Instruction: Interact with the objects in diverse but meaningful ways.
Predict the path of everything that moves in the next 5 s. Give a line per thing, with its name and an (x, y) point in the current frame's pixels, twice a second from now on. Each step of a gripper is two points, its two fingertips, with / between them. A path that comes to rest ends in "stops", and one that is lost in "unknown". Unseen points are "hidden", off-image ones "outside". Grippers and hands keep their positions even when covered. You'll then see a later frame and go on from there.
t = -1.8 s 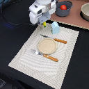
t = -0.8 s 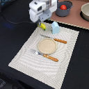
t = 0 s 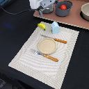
gripper: (42, 14)/(51, 9) (41, 19)/(48, 13) (37, 26)/(43, 19) (38, 27)/(43, 19) (41, 22)/(43, 15) (42, 16)/(43, 10) (45, 9)/(46, 3) (47, 7)/(50, 0) (51, 5)/outside (51, 4)/outside (51, 5)/outside

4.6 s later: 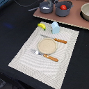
gripper: (51, 4)/outside (51, 5)/outside (53, 6)/(62, 1) (53, 7)/(62, 3) (52, 8)/(61, 4) (52, 9)/(61, 5) (51, 9)/(60, 6) (50, 11)/(59, 7) (50, 12)/(59, 9) (50, 13)/(58, 10) (52, 12)/(56, 11)

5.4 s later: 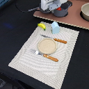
gray two-handled pot: (61, 9) (62, 9) (68, 2) (66, 0) (61, 5) (55, 9) (50, 13) (44, 19) (38, 25) (32, 30) (26, 33)
red toy tomato: (58, 9) (59, 9) (67, 1) hidden (60, 4) (57, 7) (52, 12) (46, 17) (40, 22) (35, 27) (29, 32)
gripper: (54, 12)/(54, 11) (55, 11)/(55, 11) (62, 3)/(62, 3) (59, 1)/(59, 1) (53, 5)/(53, 5) (47, 9)/(47, 9) (41, 12)/(41, 12) (35, 17)/(35, 17) (29, 23)/(29, 23) (23, 28)/(23, 28) (16, 33)/(16, 33)

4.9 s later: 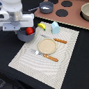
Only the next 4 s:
gray two-handled pot: (26, 33) (24, 35) (23, 36) stops
red toy tomato: (30, 31) (26, 34) (23, 35) (21, 35) (20, 36) stops
gripper: (17, 32)/(17, 32) (15, 37)/(15, 37) (12, 36)/(15, 36) (4, 30)/(17, 30) outside/(14, 23) outside/(12, 16) (2, 17)/(15, 13) (8, 18)/(15, 11) (18, 18)/(24, 11)

